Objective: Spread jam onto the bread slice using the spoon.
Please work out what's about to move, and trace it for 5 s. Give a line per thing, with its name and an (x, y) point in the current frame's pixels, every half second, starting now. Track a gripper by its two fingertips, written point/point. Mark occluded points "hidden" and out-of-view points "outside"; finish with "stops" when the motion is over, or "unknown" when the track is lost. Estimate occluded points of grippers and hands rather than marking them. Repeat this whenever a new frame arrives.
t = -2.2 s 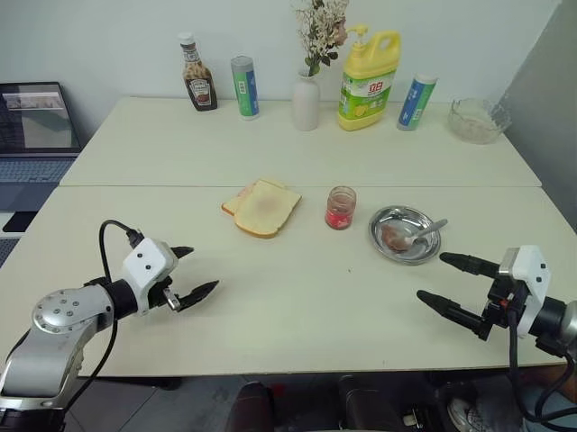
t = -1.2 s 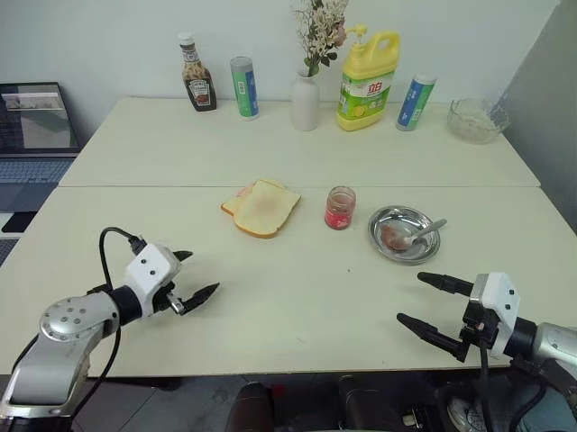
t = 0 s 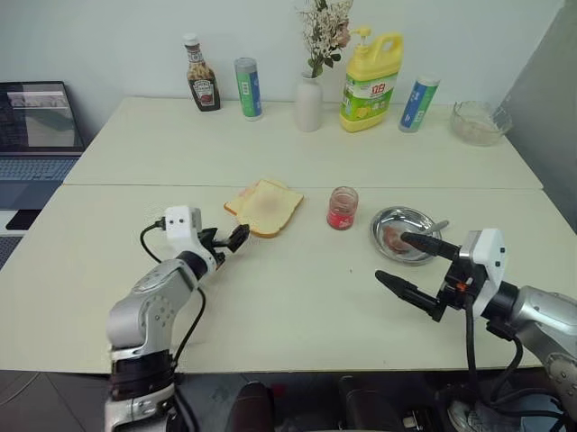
white bread slice: (267, 209) (267, 209) (268, 221) (274, 255) (281, 295) stops
left gripper: (238, 237)/(248, 225) (252, 235)/(261, 221) (254, 243)/(255, 236) (254, 278)/(257, 274) (261, 322)/(265, 319) (237, 311)/(249, 332) (235, 272)/(248, 316) (287, 239)/(293, 291) (317, 247)/(319, 301) stops
right gripper: (400, 236)/(375, 273) (393, 234)/(368, 273) (393, 237)/(370, 278) (391, 255)/(374, 300) (385, 286)/(378, 338) (384, 287)/(377, 339) (403, 265)/(389, 309) (439, 231)/(418, 248) (448, 222)/(439, 215) (437, 222)/(431, 213) (434, 219)/(429, 209)

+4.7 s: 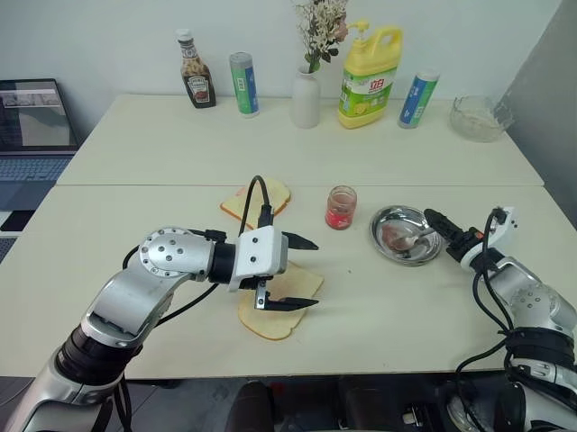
metal spoon: (417, 236) (419, 233) (418, 237) (417, 241) (423, 236) (427, 233) (434, 214) (378, 149) (354, 166) (350, 183) (346, 197)
left gripper: (319, 248)/(319, 301) (319, 247)/(320, 300) (318, 247)/(319, 299) (320, 247)/(321, 299) (321, 247)/(322, 299) (320, 245)/(323, 297) (296, 214)/(309, 259) (270, 207)/(290, 245) (275, 206)/(296, 244) (282, 207)/(303, 244) (282, 210)/(303, 247)
right gripper: (433, 222)/(425, 211) (435, 217)/(432, 207) (434, 225)/(432, 217) (434, 230)/(432, 222) (445, 220)/(444, 211) (449, 214)/(448, 205) (457, 192)/(455, 184) (394, 116)/(391, 104) (357, 140)/(352, 131) (347, 162)/(342, 153) (337, 182)/(333, 176)

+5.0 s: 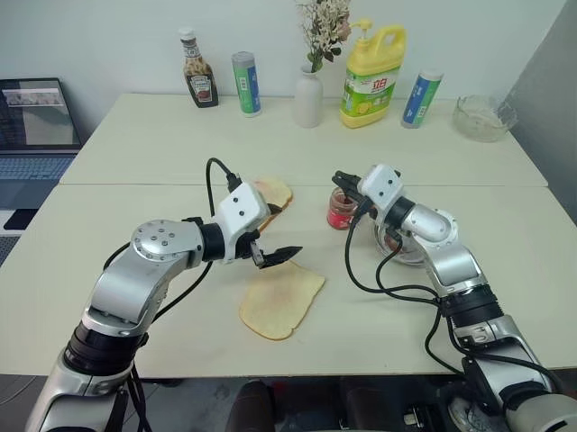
metal spoon: (346, 197) (348, 197) (349, 196) (351, 194) (352, 185) (357, 183) (360, 179) (360, 174) (339, 176) (294, 208) (272, 266)
left gripper: (282, 210)/(303, 247) (282, 210)/(302, 247) (281, 211)/(302, 247) (281, 212)/(301, 248) (282, 212)/(303, 248) (282, 212)/(303, 248) (281, 211)/(302, 247) (280, 211)/(301, 246) (258, 223)/(278, 259) (217, 253)/(237, 289) (222, 283)/(239, 326)
right gripper: (337, 182)/(333, 176) (345, 180)/(341, 173) (353, 178)/(349, 169) (360, 174)/(357, 164) (369, 164)/(368, 154) (382, 163)/(381, 153) (387, 161)/(386, 152) (388, 158)/(386, 149) (363, 152)/(361, 142) (305, 170)/(300, 159) (262, 240)/(258, 233)

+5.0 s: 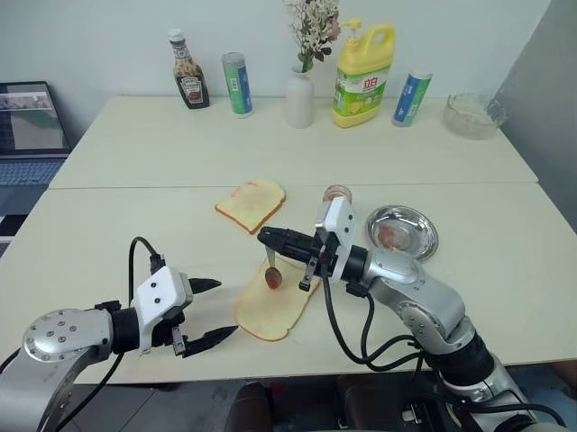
metal spoon: (272, 266) (270, 265) (276, 265) (282, 266) (288, 264) (283, 275) (278, 278) (282, 281) (289, 272) (280, 284) (290, 276)
left gripper: (222, 283)/(239, 326) (228, 283)/(244, 326) (228, 278)/(244, 321) (227, 273)/(244, 316) (229, 268)/(245, 311) (232, 272)/(247, 315) (234, 275)/(249, 319) (234, 277)/(249, 320) (234, 279)/(247, 323) stops
right gripper: (262, 240)/(258, 233) (255, 243)/(252, 237) (271, 239)/(268, 233) (286, 235)/(283, 228) (300, 230)/(297, 222) (297, 243)/(293, 236) (293, 247)/(288, 241) (298, 252)/(295, 246) (306, 243)/(303, 236) (296, 253)/(292, 247) (307, 246)/(303, 239)

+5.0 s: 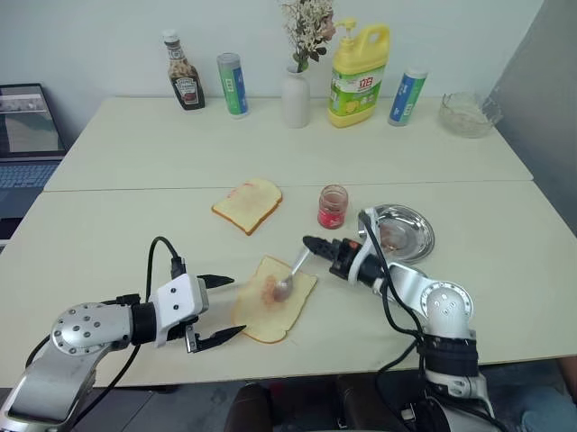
metal spoon: (290, 276) (290, 281) (300, 274) (339, 231) (403, 222) (428, 223) (426, 227) (430, 229) (436, 227) stops
left gripper: (235, 280)/(247, 325) (238, 281)/(249, 326) (242, 278)/(253, 323) (272, 239)/(286, 287) (319, 224)/(329, 274) (342, 219)/(351, 269) (346, 216)/(356, 265) (347, 213)/(358, 262) stops
right gripper: (307, 246)/(303, 239) (304, 250)/(301, 244) (314, 243)/(310, 236) (362, 202)/(358, 194) (430, 203)/(429, 194) (457, 211)/(455, 202) (452, 216)/(451, 207) (454, 219)/(440, 210) (462, 208)/(430, 205) (458, 204)/(422, 213) (461, 206)/(426, 209)

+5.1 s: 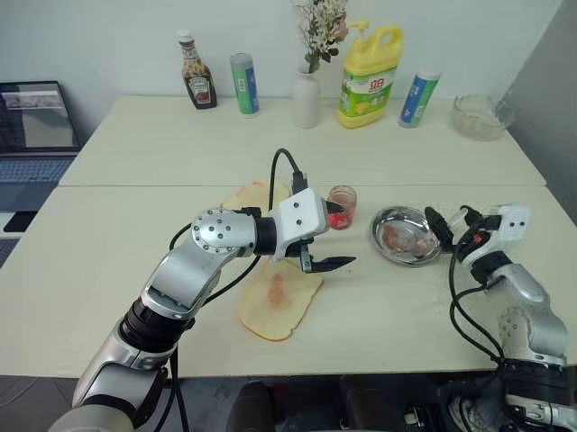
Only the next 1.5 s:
metal spoon: (439, 230) (429, 234) (421, 237) (414, 240)
left gripper: (345, 210)/(356, 257) (345, 210)/(356, 257) (344, 210)/(355, 257) (237, 229)/(255, 268)
right gripper: (462, 206)/(426, 208) (460, 197)/(421, 207) (458, 191)/(417, 207) (439, 232)/(411, 264)

